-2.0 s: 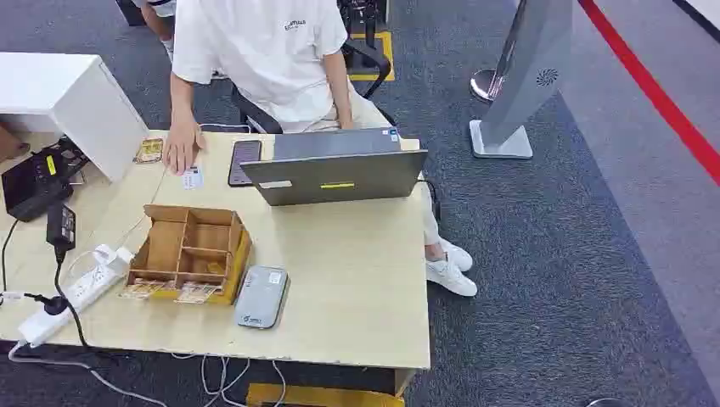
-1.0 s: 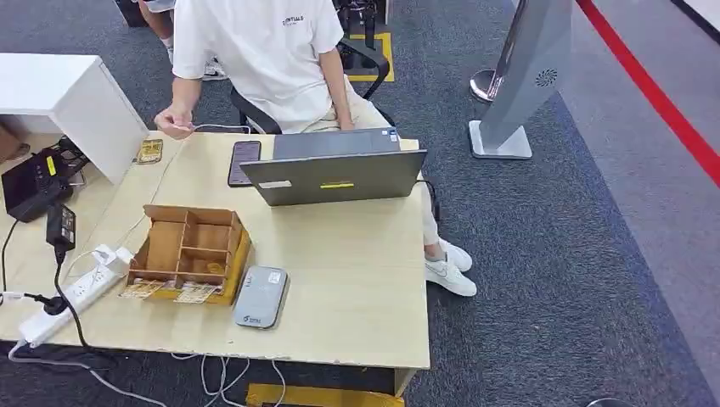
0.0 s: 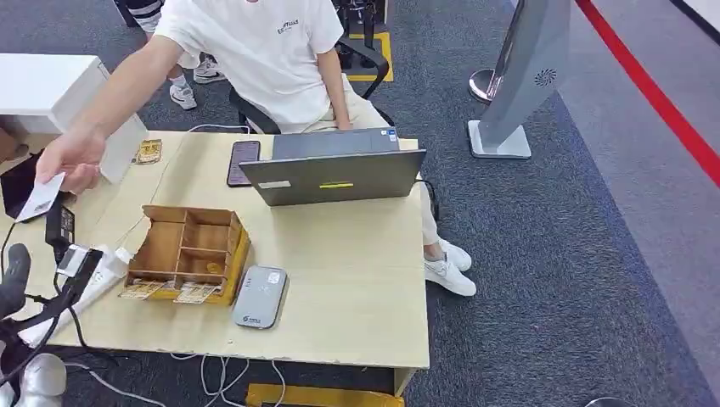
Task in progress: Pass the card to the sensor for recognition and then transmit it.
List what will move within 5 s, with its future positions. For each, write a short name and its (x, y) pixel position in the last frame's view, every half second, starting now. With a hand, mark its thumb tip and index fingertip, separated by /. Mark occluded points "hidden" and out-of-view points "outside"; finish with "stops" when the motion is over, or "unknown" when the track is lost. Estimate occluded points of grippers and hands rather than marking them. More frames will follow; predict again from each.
white ID card: (41, 198) (46, 211) (55, 217) (106, 215) (171, 218) hidden hidden hidden (138, 137) hidden hidden
robot hand: (19, 246)/(0, 223) (31, 241)/(20, 227) (46, 234)/(42, 227) (100, 230)/(98, 224) (184, 240)/(183, 233) (236, 262)/(236, 254) (257, 270)/(258, 261) (202, 215)/(201, 206) (142, 164)/(139, 145) (170, 202)/(169, 163) (199, 240)/(199, 181)
human hand on the left: (43, 180)/(59, 188) (48, 194)/(61, 199) (102, 174)/(110, 179) (193, 138)/(203, 146) (216, 147)/(232, 156) (215, 148)/(231, 159) (216, 148)/(233, 157) (187, 165)/(201, 178) (153, 186)/(159, 201) (175, 179)/(174, 192) (198, 172)/(189, 182)

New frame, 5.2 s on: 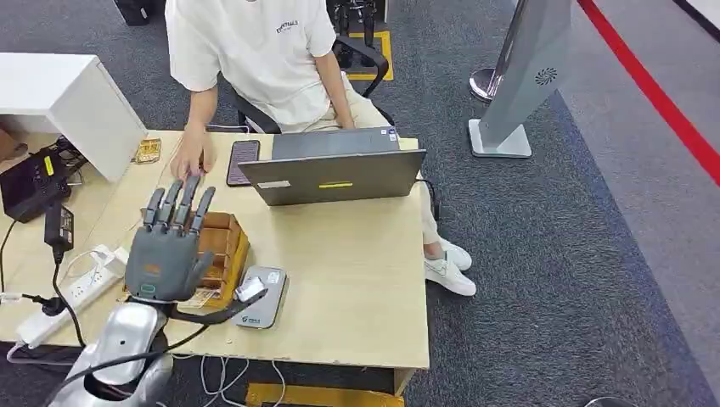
tan printed card: (197, 297) (197, 297) (197, 297) (197, 297) (197, 297) (197, 297) (197, 297) hidden hidden (170, 206) (141, 130)
robot hand: (210, 255)/(212, 188) (195, 280)/(189, 214) (180, 304)/(167, 241) (171, 312)/(153, 251) (181, 310)/(166, 248) (196, 308)/(187, 257) (198, 303)/(197, 278) (194, 297)/(197, 288) (195, 286)/(195, 277) (169, 216)/(167, 206) (124, 126)/(115, 101)
human hand on the left: (207, 169)/(195, 179) (210, 161)/(211, 171) (214, 153)/(227, 163) (215, 150)/(233, 160) (215, 149)/(233, 157) (216, 149)/(234, 157) (216, 150)/(235, 160) (216, 149)/(234, 159) (215, 149)/(233, 159) (185, 166)/(203, 181) (135, 183)/(151, 205)

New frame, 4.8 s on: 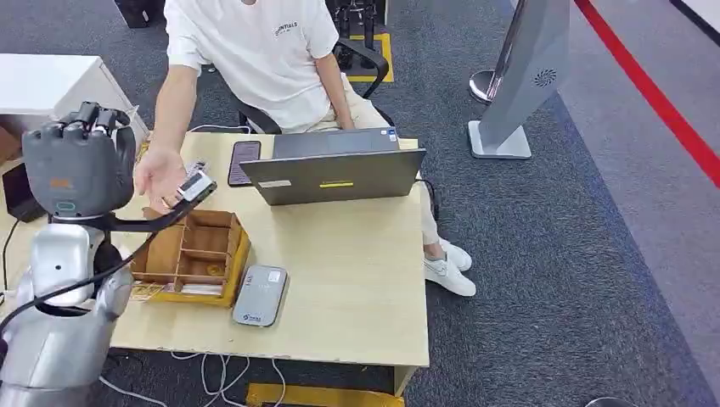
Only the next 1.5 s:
tan printed card: (127, 118) (161, 147) (192, 143) (188, 154)
robot hand: (126, 129)/(123, 117) (122, 120)/(105, 78) (133, 137)/(65, 52) outside
human hand on the left: (140, 191)/(156, 210) (128, 171)/(144, 197) (189, 150)/(196, 155) (181, 165)/(188, 172)

